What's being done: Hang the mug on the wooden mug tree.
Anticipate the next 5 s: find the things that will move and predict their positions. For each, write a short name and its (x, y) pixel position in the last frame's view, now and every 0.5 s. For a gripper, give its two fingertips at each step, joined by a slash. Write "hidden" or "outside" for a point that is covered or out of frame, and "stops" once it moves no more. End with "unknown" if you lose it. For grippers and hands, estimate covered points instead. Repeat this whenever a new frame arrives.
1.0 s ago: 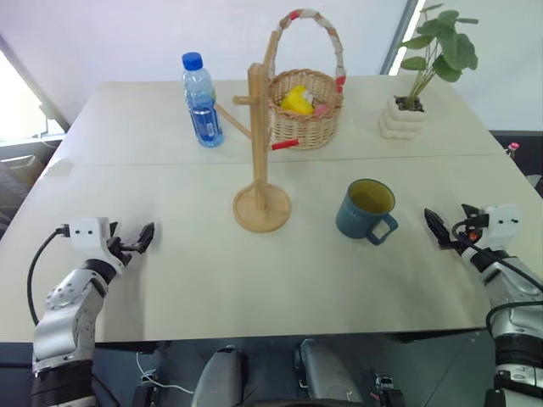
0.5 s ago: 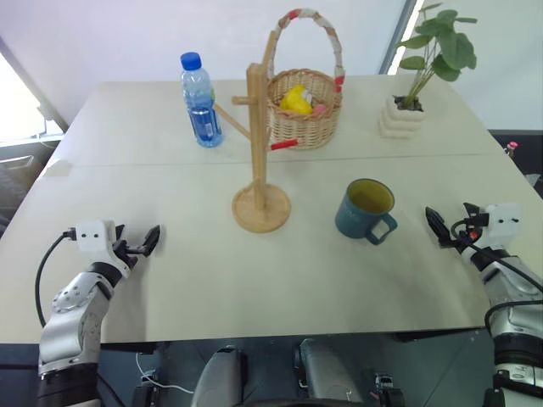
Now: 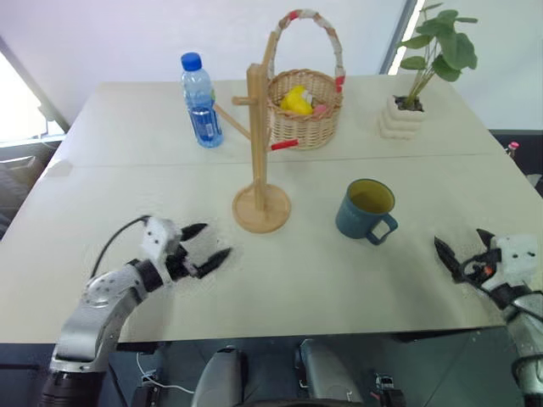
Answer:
teal mug with yellow interior: (366, 210) (366, 210) (366, 210) (370, 212) (361, 221) (317, 213) (303, 177) (291, 170) (283, 171) (287, 175) (281, 176)
left gripper: (208, 225)/(232, 248) (254, 232)/(272, 267) (291, 236)/(305, 279) (291, 235)/(305, 277) (283, 228)/(298, 270) (245, 207)/(266, 239) (224, 195)/(248, 226) (221, 192)/(246, 224) (221, 188)/(247, 220) (220, 187)/(246, 217) (152, 204)/(187, 210)
right gripper: (434, 237)/(476, 229) (405, 240)/(447, 231) (373, 234)/(416, 227) (385, 227)/(409, 222) (383, 220)/(391, 217) (335, 190)/(340, 184) (319, 149)/(321, 141) (303, 141)/(305, 134) (291, 143)/(294, 136) (319, 134)/(329, 98) (361, 173)/(384, 161)

